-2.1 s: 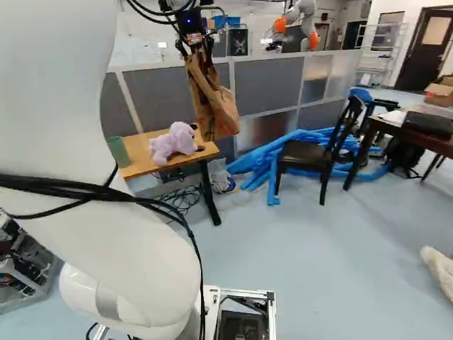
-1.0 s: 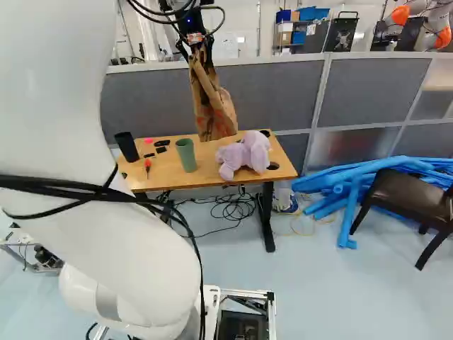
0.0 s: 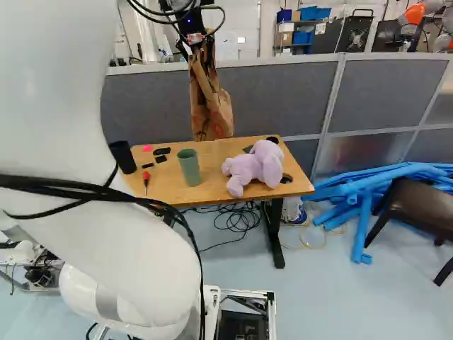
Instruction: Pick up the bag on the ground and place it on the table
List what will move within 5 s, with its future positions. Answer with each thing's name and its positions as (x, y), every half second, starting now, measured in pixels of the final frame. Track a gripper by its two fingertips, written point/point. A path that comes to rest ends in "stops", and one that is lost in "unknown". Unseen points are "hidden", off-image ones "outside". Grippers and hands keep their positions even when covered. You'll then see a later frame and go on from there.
brown paper bag: (210, 99) (211, 99) (212, 98) (214, 100) (215, 108) (215, 118) (216, 125) (216, 133) (216, 138) stops
black gripper with orange fingertips: (197, 72)/(205, 71) (198, 72)/(206, 71) (200, 72)/(207, 72) (202, 77)/(209, 76) (204, 86)/(211, 85) (206, 95)/(212, 94) (208, 102)/(213, 101) (209, 110)/(214, 109) (210, 116)/(215, 115) (207, 119)/(218, 118) (198, 120)/(227, 115)

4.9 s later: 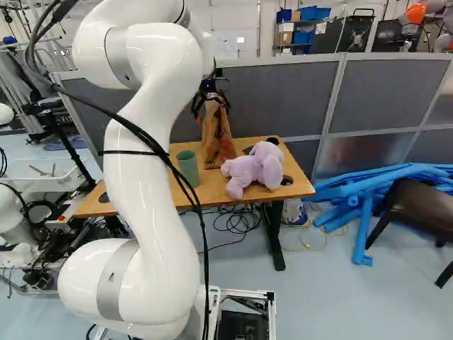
brown paper bag: (217, 137) (219, 136) (219, 136) (219, 136) (219, 136) (219, 136) (219, 135) (220, 132) (222, 128) (223, 125) (225, 122)
black gripper with orange fingertips: (199, 121)/(227, 116) (195, 115)/(228, 109) (194, 109)/(226, 103) (193, 103)/(225, 97) (192, 96)/(225, 90) (191, 89)/(224, 83) stops

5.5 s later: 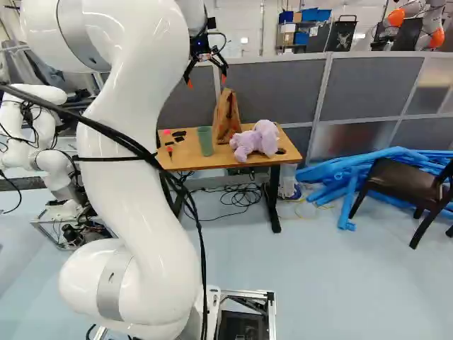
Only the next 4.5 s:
black gripper with orange fingertips: (190, 88)/(224, 82) (192, 90)/(224, 84) (193, 93)/(225, 86) (195, 97)/(226, 91) (197, 105)/(228, 97) (198, 115)/(230, 108) (198, 126)/(231, 121) (199, 137)/(233, 133) (197, 150)/(233, 147) (194, 161)/(231, 157)

